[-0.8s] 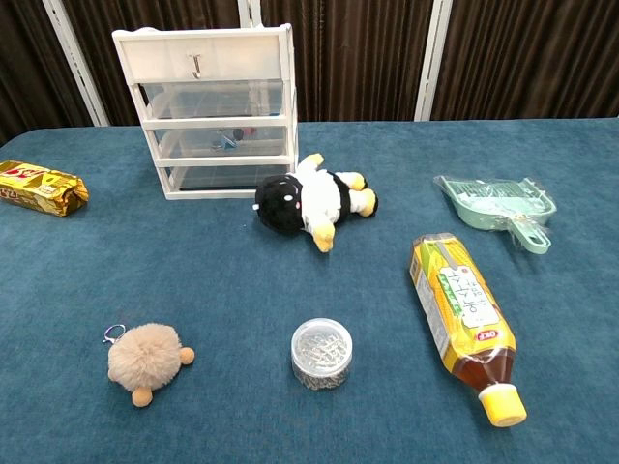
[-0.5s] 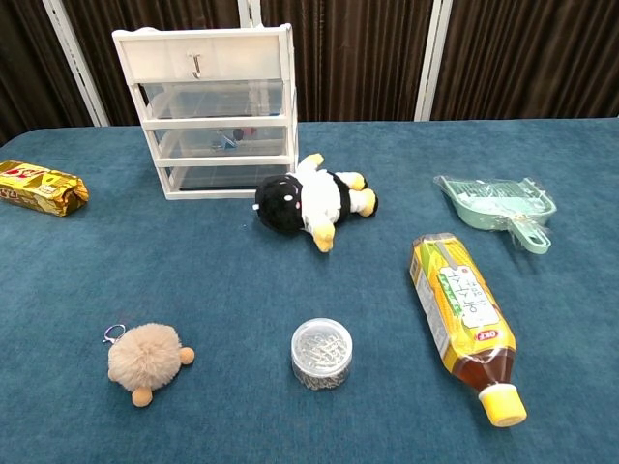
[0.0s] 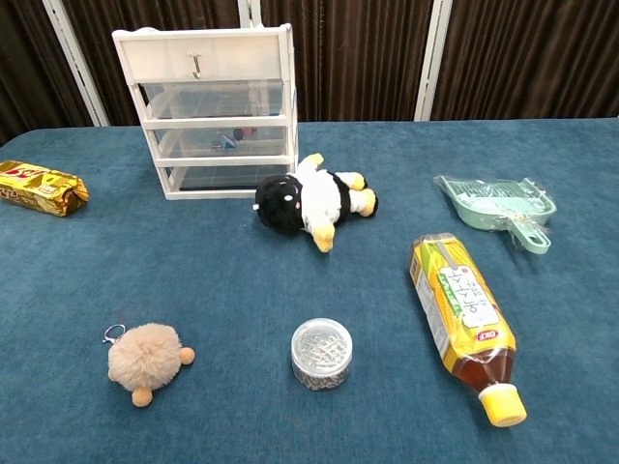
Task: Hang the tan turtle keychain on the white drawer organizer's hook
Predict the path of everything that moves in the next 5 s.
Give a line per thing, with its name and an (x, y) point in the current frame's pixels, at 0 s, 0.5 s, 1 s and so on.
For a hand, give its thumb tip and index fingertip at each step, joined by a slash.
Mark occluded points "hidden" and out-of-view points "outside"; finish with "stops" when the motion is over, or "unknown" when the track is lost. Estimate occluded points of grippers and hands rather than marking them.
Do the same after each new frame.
tan plush turtle keychain: (147, 360) (147, 360) (147, 360) (147, 360) (147, 360) (147, 360) (147, 360) (147, 360) (150, 318) (158, 259) (172, 190)
silver and black robot hand: outside outside (81, 333)/(112, 288) (95, 339)/(121, 300) (104, 342)/(124, 310) (107, 341)/(123, 313) (111, 341)/(125, 316) (113, 341)/(126, 319) (129, 278)/(140, 254) (144, 208)/(155, 183) (159, 141)/(170, 118)

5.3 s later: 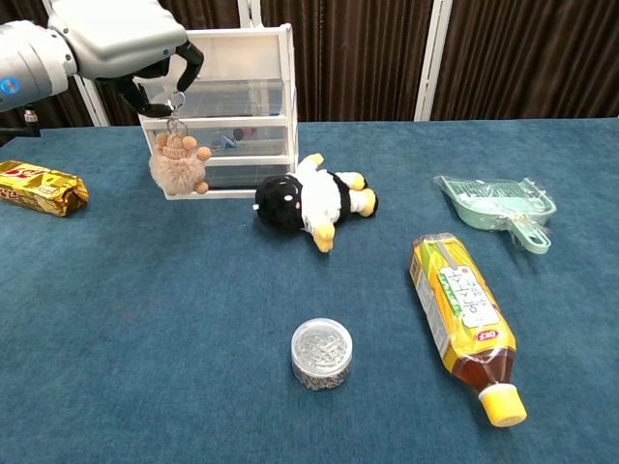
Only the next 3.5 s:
tan plush turtle keychain: (178, 159) (209, 131) (216, 121) (205, 119) (197, 121) (202, 130) (208, 139) (208, 140)
silver and black robot hand: (169, 111)/(180, 89) (192, 88)/(201, 66) (199, 78)/(208, 56) (191, 75)/(201, 53) (185, 76)/(194, 55) (187, 86)/(195, 64) (189, 85)/(201, 55) (189, 71)/(212, 21)

